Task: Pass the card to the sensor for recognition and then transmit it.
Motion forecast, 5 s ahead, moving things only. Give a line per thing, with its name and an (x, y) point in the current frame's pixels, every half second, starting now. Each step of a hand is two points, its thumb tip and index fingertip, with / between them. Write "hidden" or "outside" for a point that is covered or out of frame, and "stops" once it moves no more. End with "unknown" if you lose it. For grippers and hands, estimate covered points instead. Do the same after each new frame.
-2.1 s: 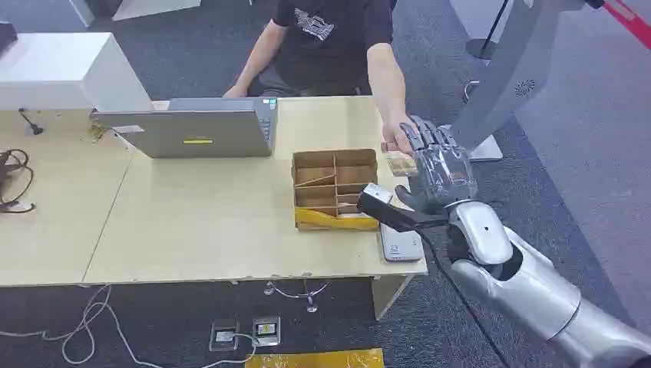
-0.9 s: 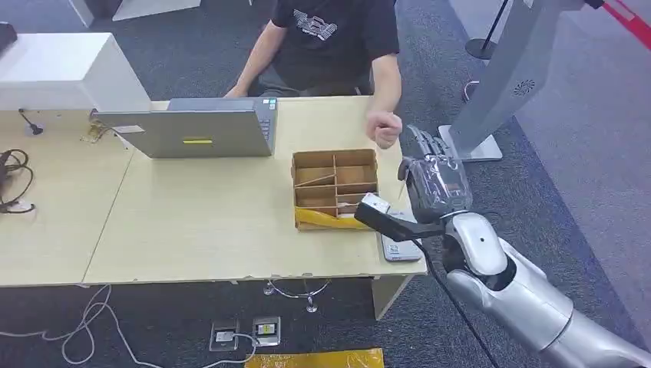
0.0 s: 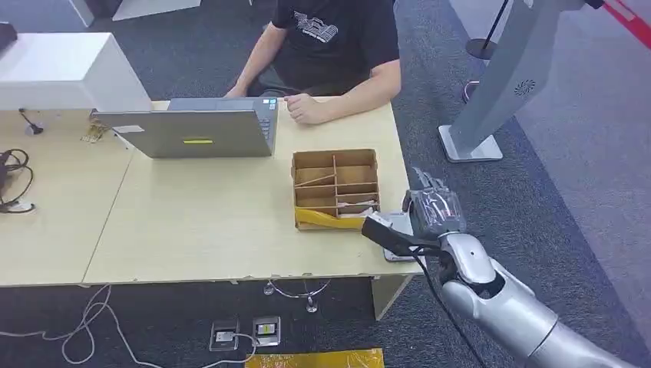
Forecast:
small yellow printed card: hidden hidden hidden hidden hidden hidden (369, 152) (334, 103) (311, 97) (310, 119) hidden
five-fingered robot hand: (405, 207)/(414, 168) (403, 229)/(410, 191) (399, 229)/(407, 192) (414, 212)/(421, 172) (432, 178)/(435, 128) (401, 145)/(407, 89) (375, 151)/(380, 97) (377, 173)/(377, 112) (379, 191)/(375, 127) (365, 216)/(359, 152) (334, 229)/(326, 167)
human hand on the right: (287, 99)/(289, 107) (285, 99)/(288, 108) (285, 99)/(288, 108) (285, 99)/(288, 108) (296, 97)/(297, 105) (340, 99)/(342, 107) (342, 132)/(362, 149) (330, 93)/(338, 104) (318, 84)/(319, 94) (309, 105)/(309, 117) (301, 115)/(293, 129)

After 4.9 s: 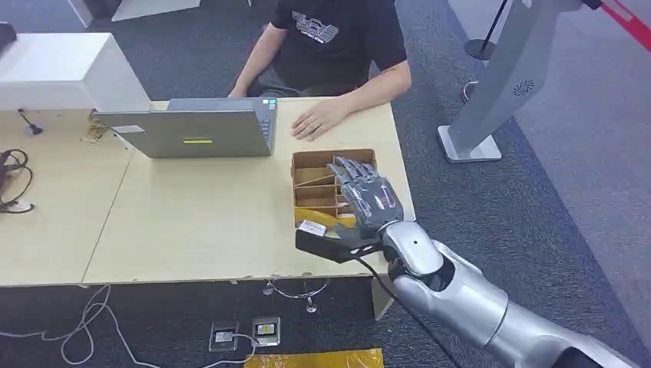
five-fingered robot hand: (338, 228)/(330, 165) (318, 233)/(313, 174) (330, 231)/(324, 175) (336, 230)/(329, 175) (341, 228)/(334, 176) (344, 221)/(340, 174) (347, 212)/(349, 172) (349, 200)/(356, 163) (352, 172)/(359, 131) (354, 144)/(363, 99) (360, 127)/(371, 77)
human hand on the right: (301, 115)/(292, 130) (301, 114)/(297, 126) (300, 112)/(296, 124) (299, 112)/(294, 123) (299, 112)/(294, 123) (299, 112)/(294, 123) (299, 112)/(294, 123) (299, 112)/(294, 123) (299, 111)/(294, 121) (300, 110)/(295, 120) (309, 108)/(304, 118)

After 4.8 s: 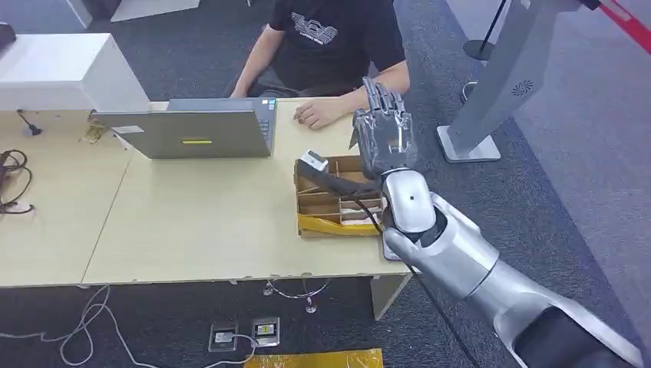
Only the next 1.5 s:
brown card: (356, 136) (361, 125) (367, 114) (371, 106)
five-fingered robot hand: (356, 127)/(365, 79) (365, 127)/(379, 74) (374, 126)/(393, 69) (381, 126)/(404, 65)
human hand on the right: (300, 110)/(295, 119) (322, 105)/(318, 116) (344, 100)/(341, 113) (361, 96)/(360, 111)

